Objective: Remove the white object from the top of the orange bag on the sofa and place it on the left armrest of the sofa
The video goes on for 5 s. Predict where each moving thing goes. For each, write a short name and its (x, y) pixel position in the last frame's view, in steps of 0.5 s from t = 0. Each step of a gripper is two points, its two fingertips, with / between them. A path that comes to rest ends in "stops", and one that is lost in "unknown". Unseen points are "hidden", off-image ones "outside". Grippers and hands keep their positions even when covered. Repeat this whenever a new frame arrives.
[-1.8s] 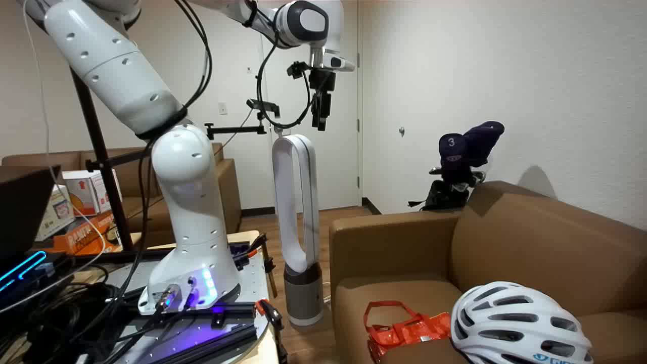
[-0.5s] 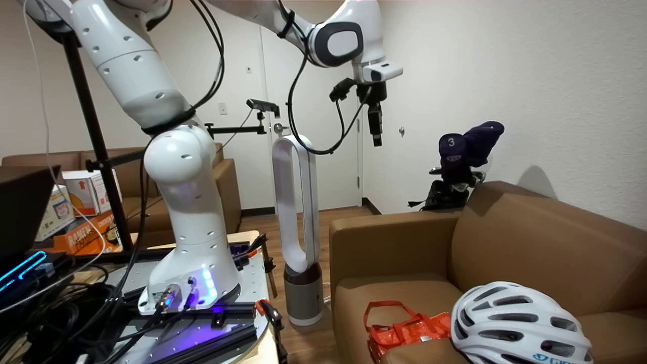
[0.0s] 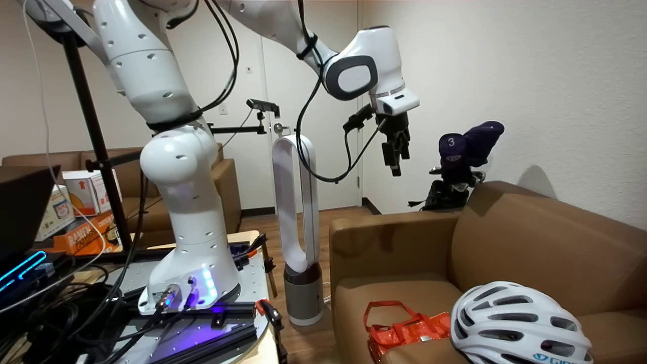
gripper: (397, 175)/(406, 160) (407, 182)/(419, 166) (431, 238)/(453, 223) (431, 248)/(454, 234) (426, 290)/(449, 280) (417, 315)/(436, 306) (416, 313)/(437, 303) (401, 322)/(424, 313) (404, 323)/(426, 313) (424, 327)/(444, 315) (414, 342)/(437, 331)

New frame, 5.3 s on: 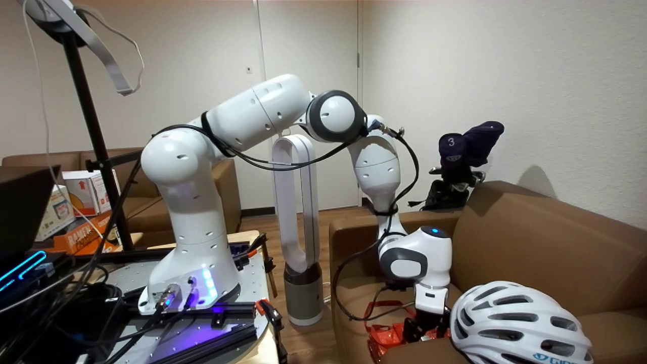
small white remote: (429, 342) (429, 342) (429, 342) hidden hidden hidden hidden hidden (414, 290) (403, 258) (396, 244)
gripper: (414, 351)/(438, 341) (410, 351)/(433, 341) (413, 353)/(435, 342) (421, 352)/(442, 340) (424, 356)/(440, 346) (429, 354)/(437, 349) (422, 341)/(430, 336) (406, 309)/(412, 304) (409, 295)/(414, 289) (392, 257)/(393, 251) (391, 252)/(392, 246)

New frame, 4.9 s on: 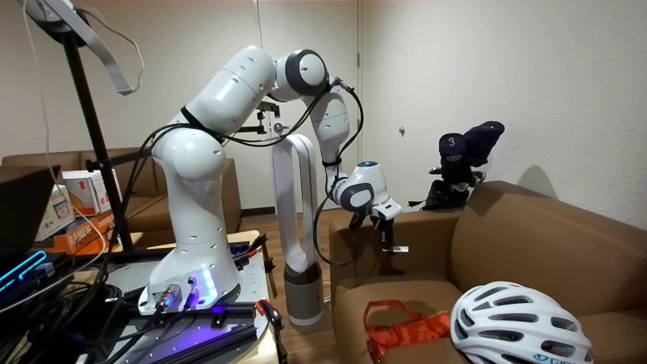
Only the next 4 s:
small white remote: (396, 249) (391, 232) (373, 218) (367, 216) (362, 214) (368, 216) stops
gripper: (391, 254)/(392, 249) (388, 237)/(387, 231) (369, 224)/(368, 219) (365, 222)/(363, 217) (359, 220)/(357, 215) (365, 222)/(363, 217) (365, 223)/(362, 215) (365, 223)/(362, 212) (367, 215)/(364, 203)

